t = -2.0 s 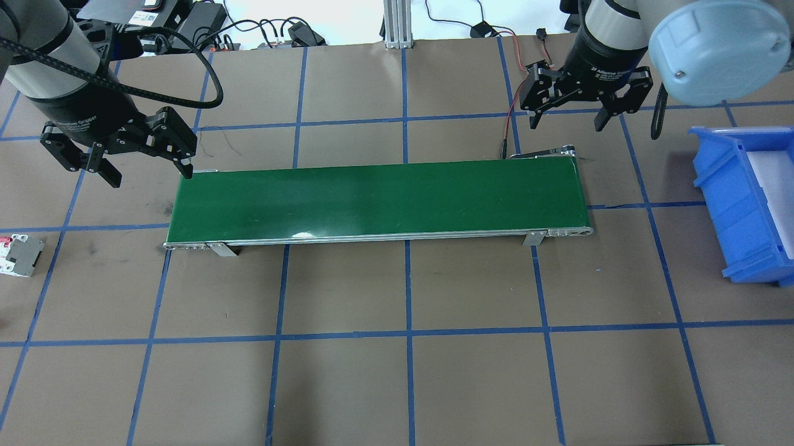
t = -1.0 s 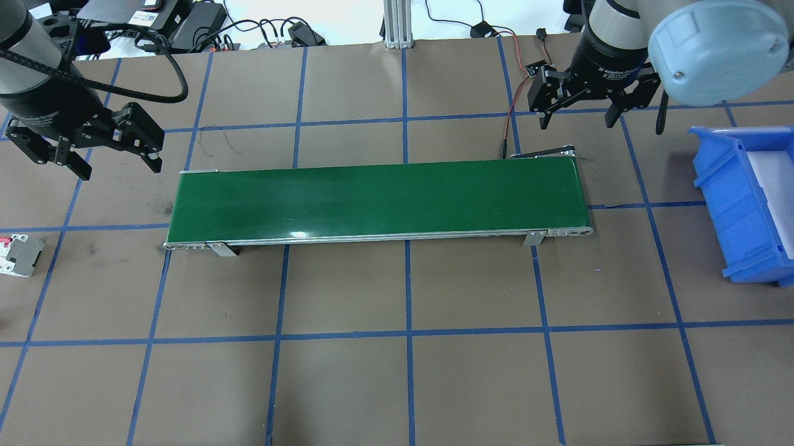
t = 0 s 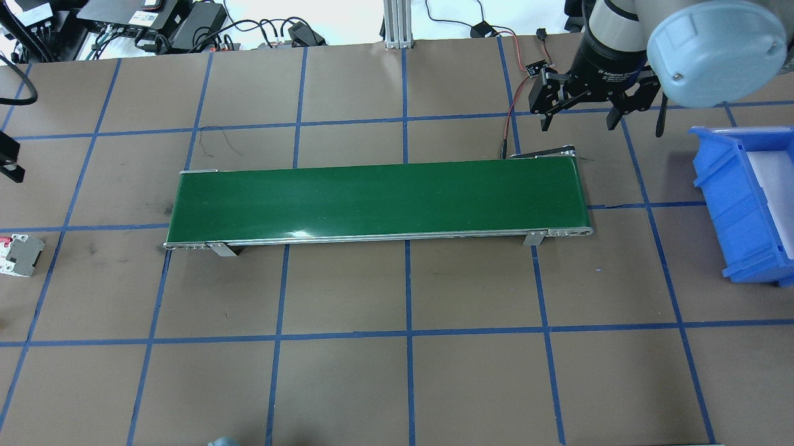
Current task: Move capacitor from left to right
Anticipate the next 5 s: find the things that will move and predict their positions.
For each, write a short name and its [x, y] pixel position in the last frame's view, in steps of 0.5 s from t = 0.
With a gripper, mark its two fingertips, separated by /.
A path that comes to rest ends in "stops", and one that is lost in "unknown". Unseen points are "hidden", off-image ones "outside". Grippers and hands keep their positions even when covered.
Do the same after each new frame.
robot's left gripper: outside/[18, 178] outside outside outside outside outside outside outside outside outside outside

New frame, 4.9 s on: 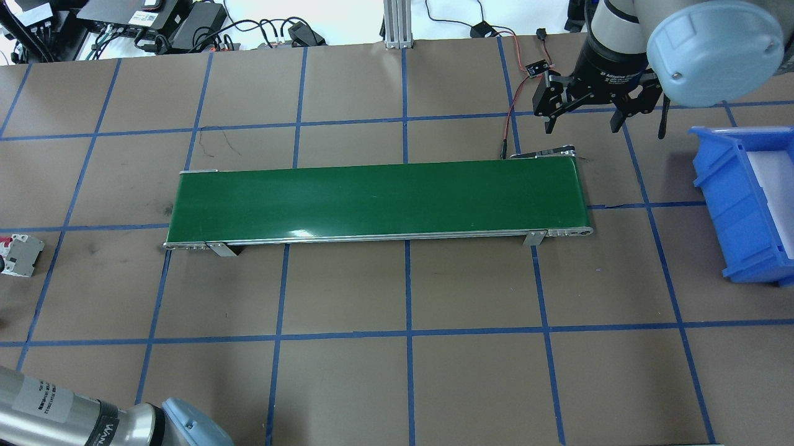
robot's left gripper: outside outside outside outside outside outside outside outside outside outside outside/[20, 166]

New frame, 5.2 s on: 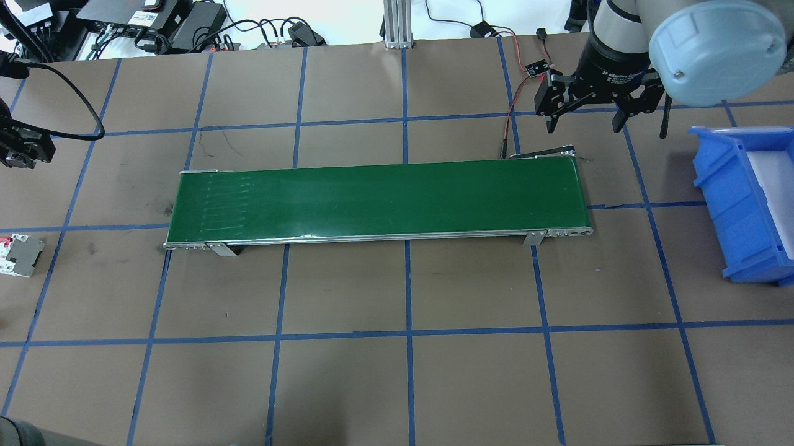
dark cylindrical capacitor: [16, 157] [65, 162] [128, 160] [184, 161] [199, 162] [184, 158] [154, 158] [153, 161] [161, 163] [175, 175] [185, 184]
robot's left gripper: [12, 163]/[34, 166] [58, 174]/[80, 175] [123, 171]/[144, 170] [184, 176]/[203, 172] [203, 176]/[222, 171] [186, 169]/[204, 166] [155, 169]/[173, 167] [154, 172]/[173, 171] [162, 173]/[179, 172] [175, 185]/[192, 184] [178, 189]/[195, 189]

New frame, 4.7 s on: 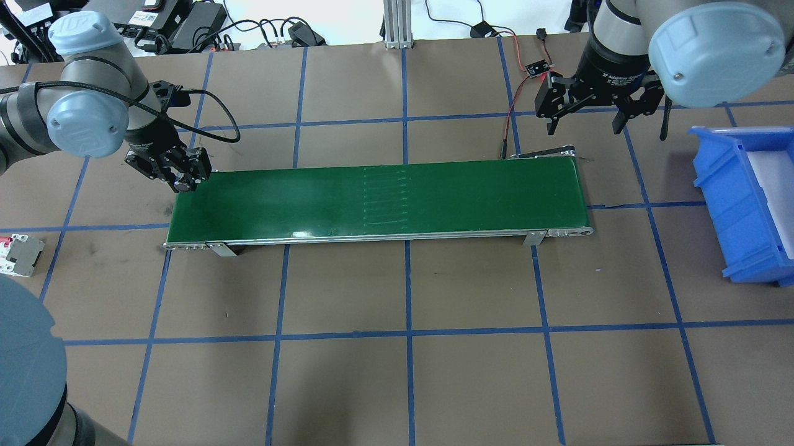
dark cylindrical capacitor: [181, 181] [187, 186] [192, 191] [198, 195] [206, 194] [218, 192] [236, 191] [253, 190] [272, 190] [289, 190] [306, 188]
robot's left gripper: [180, 190]/[196, 190] [179, 191]/[196, 191] [183, 199]/[200, 199] [176, 199]/[205, 199] [168, 196]/[208, 196] [161, 194]/[205, 194] [143, 178]/[191, 178] [116, 159]/[169, 160] [88, 163]/[146, 164] [72, 173]/[135, 175] [120, 157]/[177, 154]
robot's right gripper: [553, 130]/[613, 130] [552, 131]/[613, 130] [552, 131]/[613, 130] [552, 131]/[613, 130] [552, 130]/[613, 130] [553, 130]/[613, 130] [552, 130]/[613, 129] [549, 130]/[609, 131] [530, 147]/[586, 152] [506, 146]/[558, 156] [501, 144]/[551, 153]

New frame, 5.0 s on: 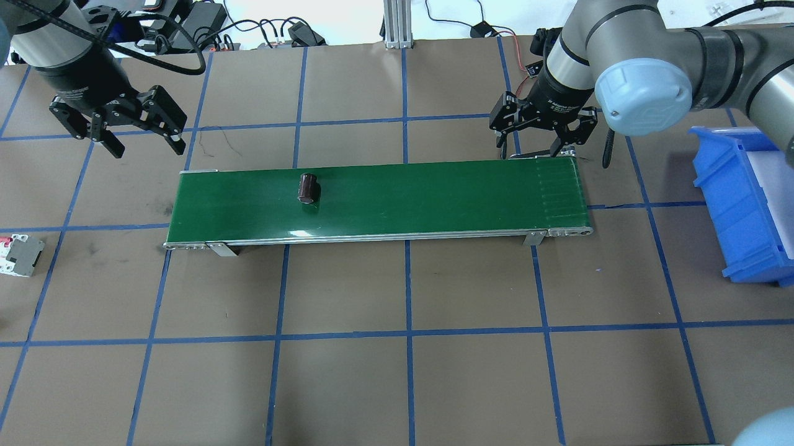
dark cylindrical capacitor: [308, 188] [324, 187] [340, 187] [358, 186] [376, 185] [394, 185] [412, 184] [429, 183] [447, 182] [464, 182] [480, 182]
robot's left gripper: [125, 154]/[182, 151] [138, 147]/[196, 151] [129, 152]/[189, 157] [138, 160]/[199, 158] [143, 159]/[204, 154] stops
robot's right gripper: [501, 144]/[550, 153] [498, 149]/[546, 158] [489, 148]/[534, 157] [475, 147]/[520, 155] [467, 157]/[511, 164] [456, 159]/[501, 165] [454, 160]/[499, 165] [454, 161]/[498, 167] [455, 168]/[499, 173] [455, 171]/[499, 177] [458, 182]/[497, 187]

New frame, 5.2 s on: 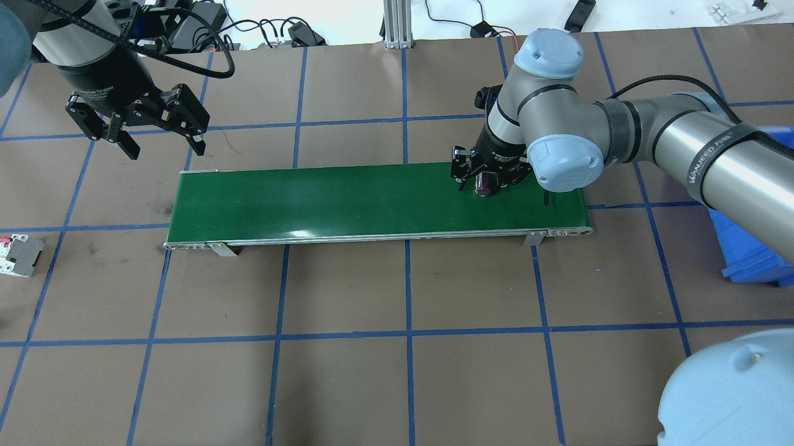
dark cylindrical capacitor: [485, 182] [488, 181] [506, 168] [619, 150] [732, 131] hidden hidden hidden hidden hidden hidden
robot's left gripper: [140, 156]/[201, 152] [138, 156]/[199, 153] [133, 156]/[196, 154] [136, 156]/[197, 154] [136, 140]/[197, 138] stops
robot's right gripper: [461, 187]/[493, 191] [471, 190]/[489, 192] [485, 177]/[503, 180] [577, 135]/[596, 136] [718, 134]/[741, 132] outside outside outside outside outside [762, 97]/outside

